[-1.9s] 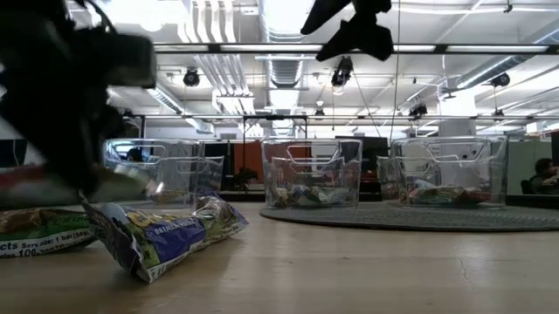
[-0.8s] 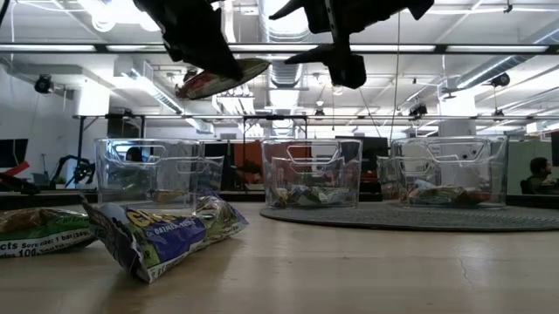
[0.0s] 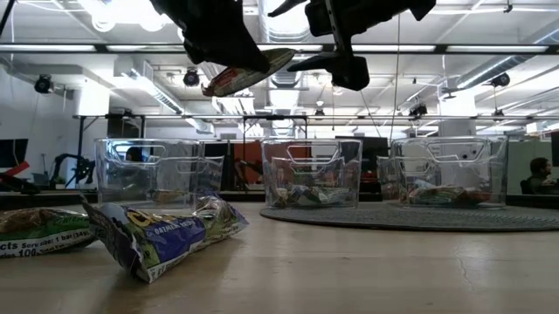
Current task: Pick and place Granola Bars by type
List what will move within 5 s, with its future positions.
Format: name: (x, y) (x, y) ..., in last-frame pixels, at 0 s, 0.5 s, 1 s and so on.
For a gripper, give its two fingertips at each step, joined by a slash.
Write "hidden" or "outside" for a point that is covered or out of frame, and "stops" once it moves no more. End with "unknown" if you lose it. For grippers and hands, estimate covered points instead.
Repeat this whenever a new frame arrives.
red and green granola bar: (248, 72) (255, 70) (255, 70) (256, 68) (258, 67) (270, 82) (333, 99) (420, 108) (436, 123) (434, 150) (442, 183)
robot's left gripper: (262, 73)/(264, 70) (266, 71)/(269, 68) (266, 71)/(269, 68) (268, 69)/(271, 65) (269, 68)/(272, 63) (261, 78)/(267, 68) (188, 125)/(193, 122) (191, 128)/(197, 124) (197, 127)/(204, 122) stops
robot's right gripper: (270, 21)/(286, 68) (268, 36)/(282, 75) (268, 42)/(280, 73) (267, 48)/(275, 69) (269, 52)/(275, 67) (270, 56)/(274, 65) (323, 83)/(328, 88) (448, 92)/(453, 91) (438, 117)/(443, 116) (428, 135)/(434, 134) (413, 144)/(433, 142)

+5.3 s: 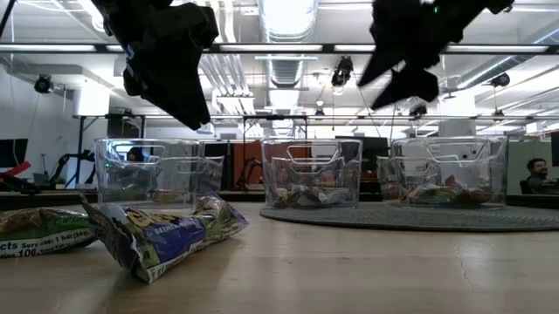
purple and green granola bar: hidden hidden hidden hidden hidden hidden (2, 198) (95, 107) (145, 97) (172, 135) (166, 195)
robot's left gripper: (197, 127)/(205, 121) (135, 155)/(136, 145) outside outside outside outside outside (71, 128)/(70, 126) (131, 96)/(134, 95) (157, 131)/(160, 130) (159, 138)/(170, 132)
robot's right gripper: (361, 95)/(373, 113) (349, 116)/(362, 137) (315, 115)/(328, 135) (310, 122)/(325, 139) (312, 125)/(326, 142) (313, 127)/(328, 144) (315, 130)/(330, 145) (313, 132)/(328, 146) (305, 127)/(319, 139) (303, 125)/(318, 138) (309, 128)/(323, 140)

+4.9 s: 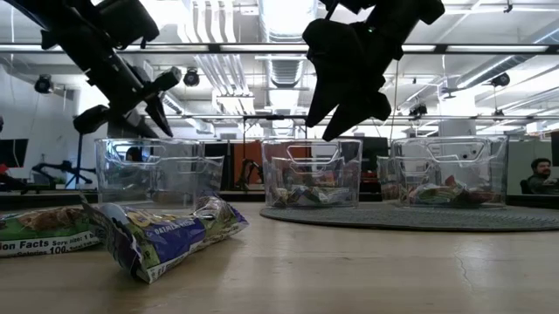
purple and green granola bar: (164, 235) (164, 235) (164, 235) (164, 235) (164, 235) (164, 235) (152, 230) (140, 224) (144, 179) (151, 124) (157, 80)
robot's left gripper: (161, 137)/(169, 132) (180, 91)/(190, 79) (169, 22)/(174, 1) (142, 9)/outside (121, 10)/outside (122, 10)/outside (121, 9)/outside (121, 9)/outside (129, 18)/outside (124, 50)/(133, 30) (121, 75)/(129, 54)
robot's right gripper: (309, 128)/(323, 140) (311, 127)/(321, 138) (296, 84)/(300, 112) (277, 134)/(271, 153) (234, 166)/(207, 169) (230, 214)/(200, 207) (228, 223)/(205, 220) (213, 218)/(211, 218) (211, 122)/(212, 122) (220, 106)/(220, 106) (199, 91)/(200, 91)

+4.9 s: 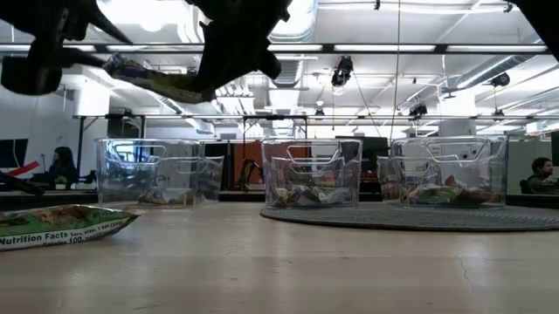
purple and green granola bar: (157, 80) (157, 78) (154, 75) (166, 88) (170, 117) (171, 149) (172, 182) (172, 195) stops
robot's left gripper: (122, 65)/(131, 44) (133, 75)/(140, 54) (145, 79)/(151, 59) (157, 86)/(159, 81) (155, 114)/(157, 111) (155, 135)/(165, 130) (174, 86)/(180, 67) (150, 47)/(150, 18) (123, 5)/outside (120, 13)/outside (123, 9)/outside
robot's right gripper: (201, 91)/(201, 91) (195, 89)/(196, 90) (190, 87)/(191, 88) (194, 90)/(200, 93) (195, 94)/(212, 103) (193, 91)/(212, 101) (181, 77)/(198, 95) (167, 82)/(174, 96) (104, 77)/(127, 102) (128, 161)/(131, 161) (101, 206)/(114, 190)

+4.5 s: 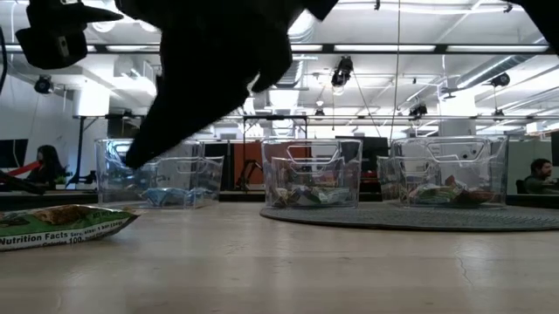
green granola bar: (52, 227) (52, 227) (51, 227) (62, 219) (89, 199) (231, 104) (304, 103) (314, 144) (307, 179) (306, 187) (306, 188)
robot's left gripper: (120, 13)/outside (123, 9)/outside (123, 7)/outside (124, 8)/outside (128, 12)/outside (133, 4)/outside (133, 5)/outside (133, 7)/outside stops
robot's right gripper: (128, 161)/(131, 161) (101, 206)/(114, 190) (76, 248)/(93, 224) (83, 239)/(107, 231) (143, 219)/(147, 217) (247, 108)/(253, 109) (323, 100)/(328, 99) (319, 153)/(324, 153) (304, 151)/(321, 154) (266, 104)/(287, 110) outside/(228, 25)

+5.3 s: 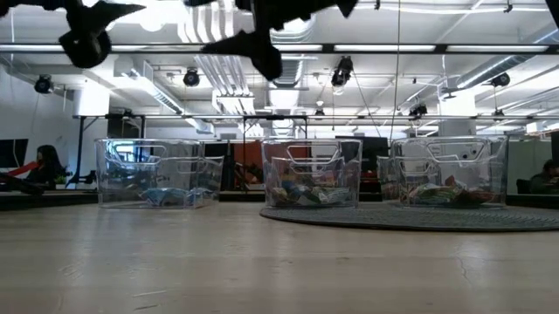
robot's left gripper: (145, 8)/outside (161, 9)/outside (143, 31)/(127, 3) (124, 37)/(106, 10) (132, 68)/(115, 43) (132, 70)/(116, 44) (113, 58)/(90, 29) (83, 42)/(49, 7) (84, 47)/(51, 13) stops
robot's right gripper: (187, 2)/(200, 41) outside/(268, 29) (355, 10)/(352, 41) (396, 14)/(386, 45) (408, 32)/(397, 62) (405, 44)/(396, 73) (408, 59)/(400, 87) (421, 57)/(412, 85) (434, 37)/(422, 67) (448, 30)/(433, 61) (455, 25)/(437, 59)

